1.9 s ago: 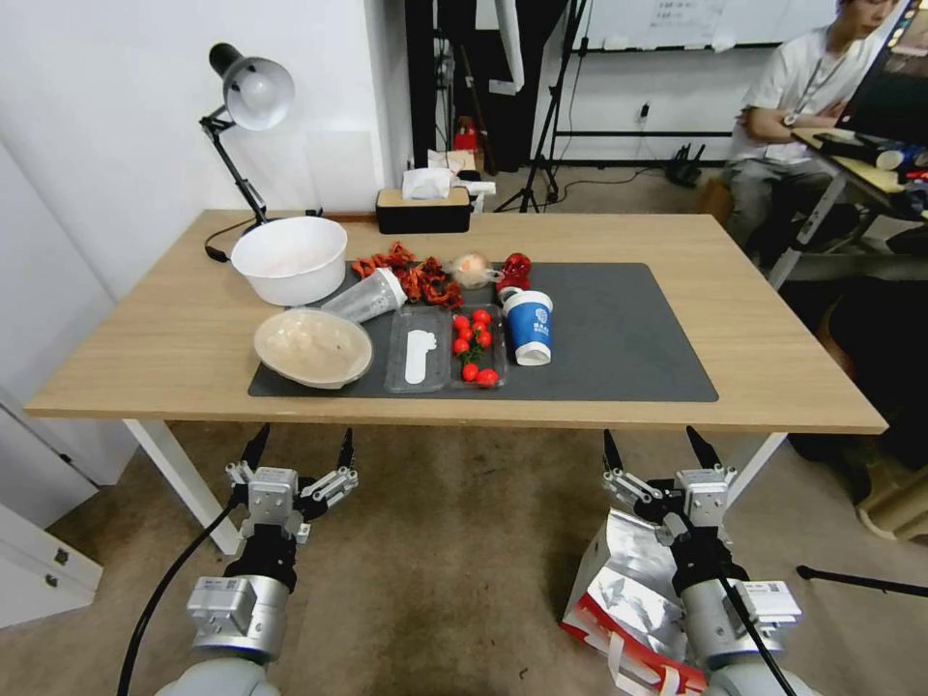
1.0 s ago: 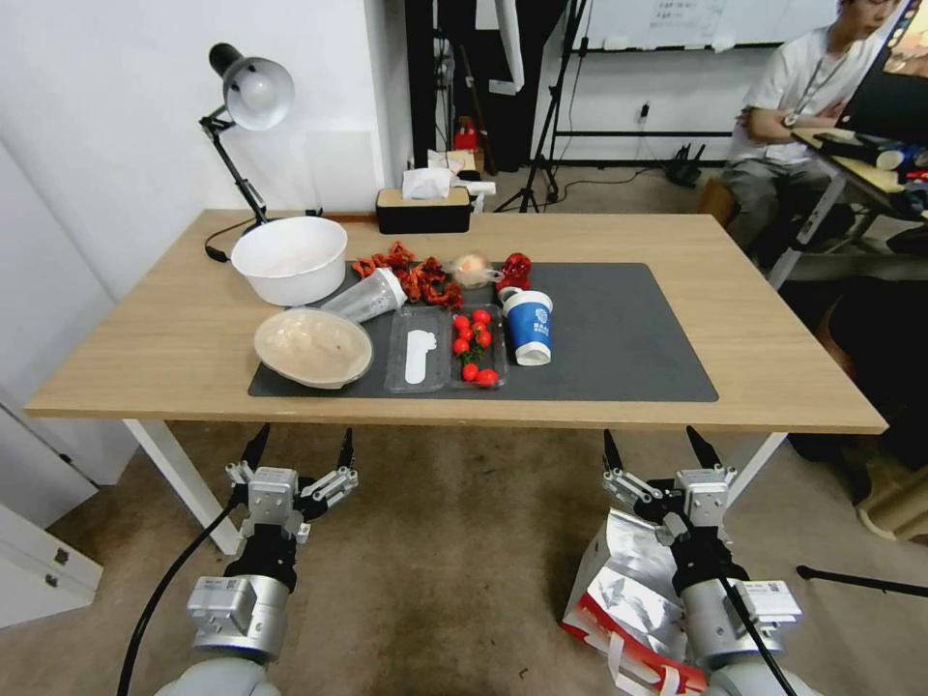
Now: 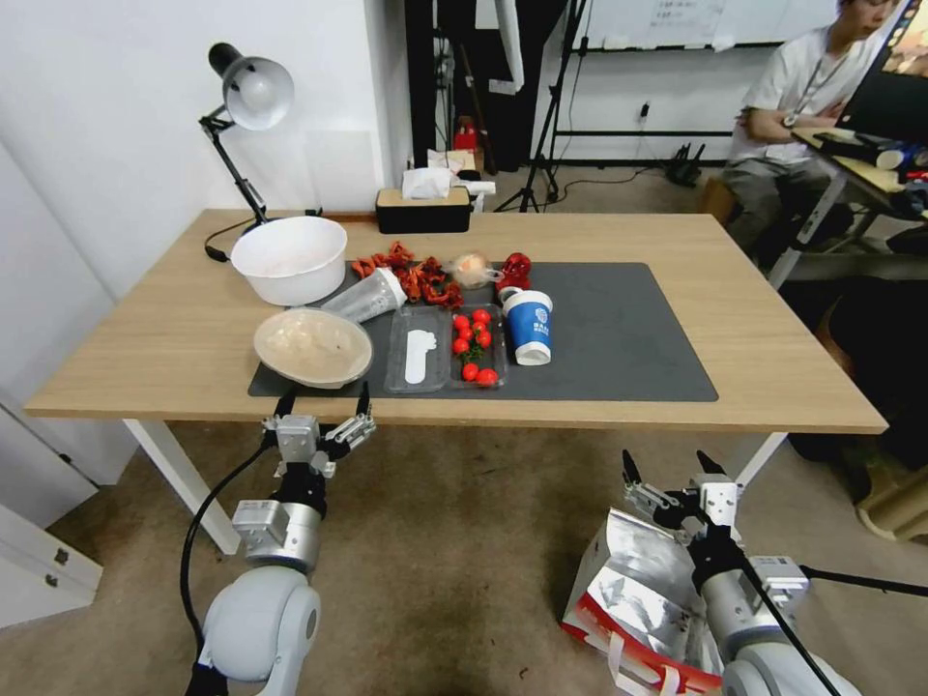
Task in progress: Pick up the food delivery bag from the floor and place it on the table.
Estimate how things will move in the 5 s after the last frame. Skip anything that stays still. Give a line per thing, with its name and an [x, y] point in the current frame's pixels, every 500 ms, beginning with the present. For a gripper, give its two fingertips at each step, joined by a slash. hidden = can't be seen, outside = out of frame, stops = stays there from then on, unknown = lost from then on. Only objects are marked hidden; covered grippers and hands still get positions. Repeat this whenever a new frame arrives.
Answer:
red and white insulated delivery bag: [647, 609] [650, 607] [653, 605] [656, 603] [660, 599] [664, 596] [668, 594] [672, 590] [676, 586] [682, 582] [687, 579]
robot's left gripper: [299, 384]/[367, 382] [280, 399]/[350, 396] [280, 406]/[351, 402] [276, 409]/[346, 405] [283, 412]/[351, 407] [287, 411]/[355, 407] [289, 410]/[356, 406] [291, 407]/[358, 403] [293, 405]/[359, 401] [296, 404]/[362, 400] [299, 400]/[364, 396]

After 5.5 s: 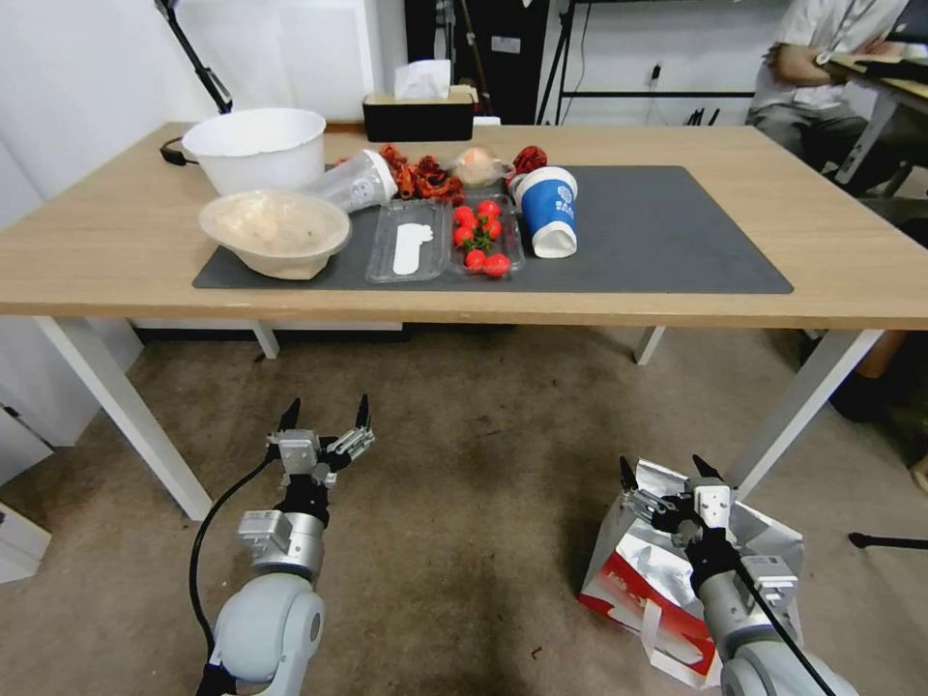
red and white insulated delivery bag: [692, 576] [696, 572] [702, 567] [707, 562] [713, 557] [721, 552] [728, 548] [735, 544] stops
robot's left gripper: [302, 399]/[367, 395] [306, 399]/[370, 395] [306, 398]/[370, 393] [309, 397]/[372, 391] [312, 394]/[374, 388] [315, 391]/[377, 385] [317, 390]/[379, 385] [317, 389]/[379, 384] [314, 385]/[376, 381] [320, 386]/[382, 380] [311, 386]/[373, 379]
robot's right gripper: [694, 457]/[623, 459] [690, 458]/[620, 460] [690, 458]/[620, 461] [689, 459]/[619, 462] [688, 458]/[619, 461] [688, 456]/[618, 459] [688, 455]/[618, 457] [689, 454]/[619, 457] [697, 447]/[625, 452] [769, 416]/[699, 445] [769, 416]/[720, 461]

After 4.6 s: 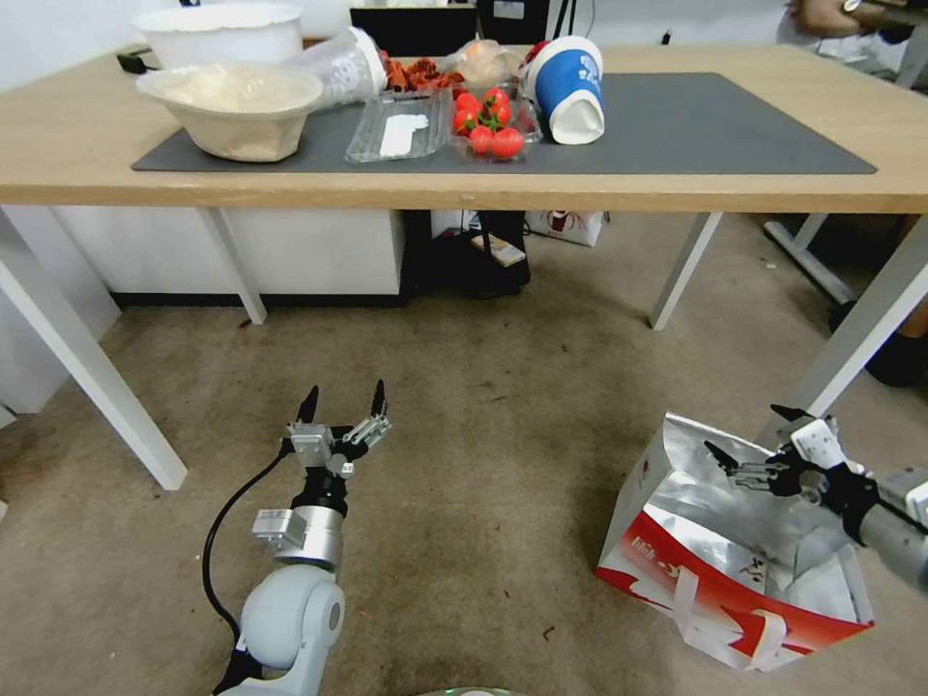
red and white insulated delivery bag: [735, 544] [735, 544] [735, 544] [735, 544] [735, 544] [735, 544] [735, 543] [734, 540] [716, 536] [676, 536] [638, 552]
robot's left gripper: [320, 387]/[382, 381] [310, 387]/[372, 379] [317, 389]/[379, 380] [339, 381]/[399, 377] [342, 376]/[402, 373] [333, 374]/[392, 370] [337, 375]/[395, 370] [335, 374]/[393, 368] [339, 374]/[397, 370] [291, 375]/[355, 371] [254, 373]/[323, 367]
robot's right gripper: [772, 409]/[708, 445] [775, 421]/[731, 470] [827, 419]/[790, 469] [821, 444]/[779, 489] [795, 440]/[754, 483] [766, 437]/[731, 477] [757, 443]/[733, 470] [741, 456]/[737, 462] [736, 470]/[736, 470] [675, 441]/[675, 441] [653, 421]/[653, 421]

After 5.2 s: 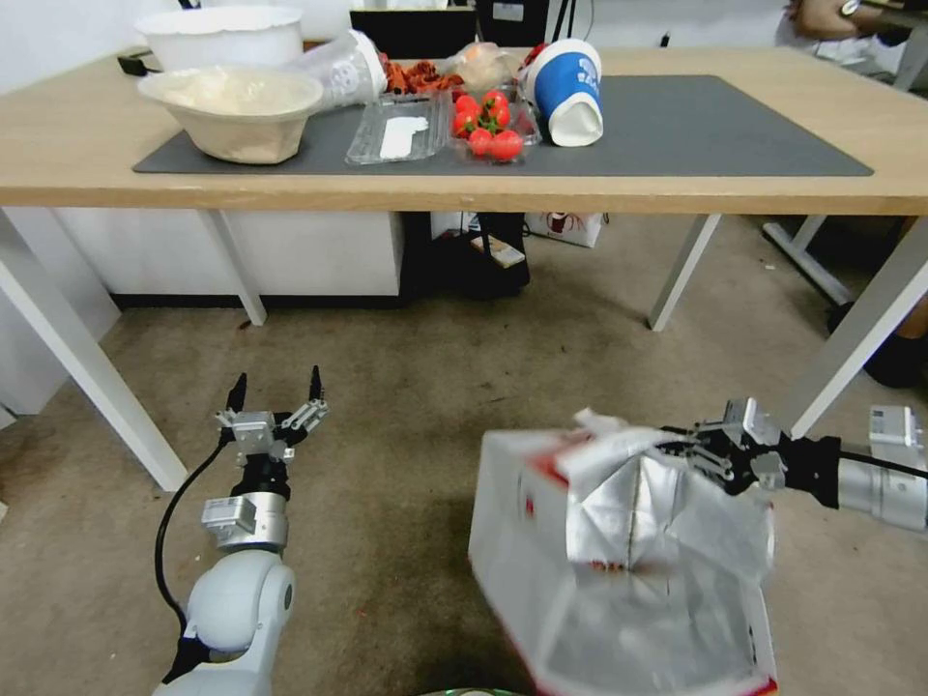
red and white insulated delivery bag: [624, 563] [631, 580] [634, 568] [629, 572] [635, 574] [635, 571] [634, 568] [634, 565] stops
robot's left gripper: [246, 373]/[316, 366] [231, 376]/[304, 371] [192, 399]/[273, 391] [196, 411]/[278, 403] [200, 414]/[281, 405] [196, 414]/[277, 404] [191, 413]/[274, 403] stops

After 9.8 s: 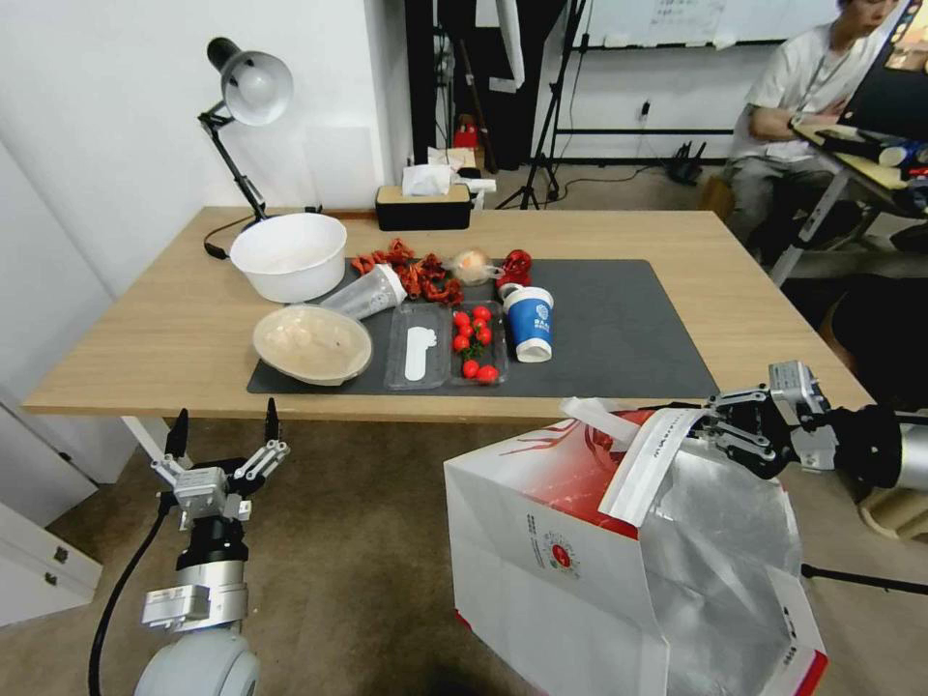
red and white insulated delivery bag: [628, 555] [625, 554] [627, 492] [629, 431] [631, 370] [664, 327] [697, 285] [719, 262] [732, 253] [714, 238] [693, 236]
robot's left gripper: [188, 409]/[272, 399] [182, 406]/[268, 395] [182, 409]/[267, 398] [178, 412]/[263, 401] [184, 410]/[267, 399] [192, 405]/[274, 396] [201, 401]/[282, 392] [241, 383]/[316, 378] [253, 373]/[325, 370] [267, 377]/[338, 376] [259, 378]/[331, 376]
robot's right gripper: [643, 416]/[643, 417] [643, 416]/[643, 417] [644, 413]/[644, 413] [649, 396]/[649, 396] [726, 233]/[726, 233] [765, 212]/[765, 212] [768, 206]/[768, 206] [815, 220]/[815, 220] [838, 215]/[838, 215] [812, 219]/[776, 219] [798, 195]/[728, 196]

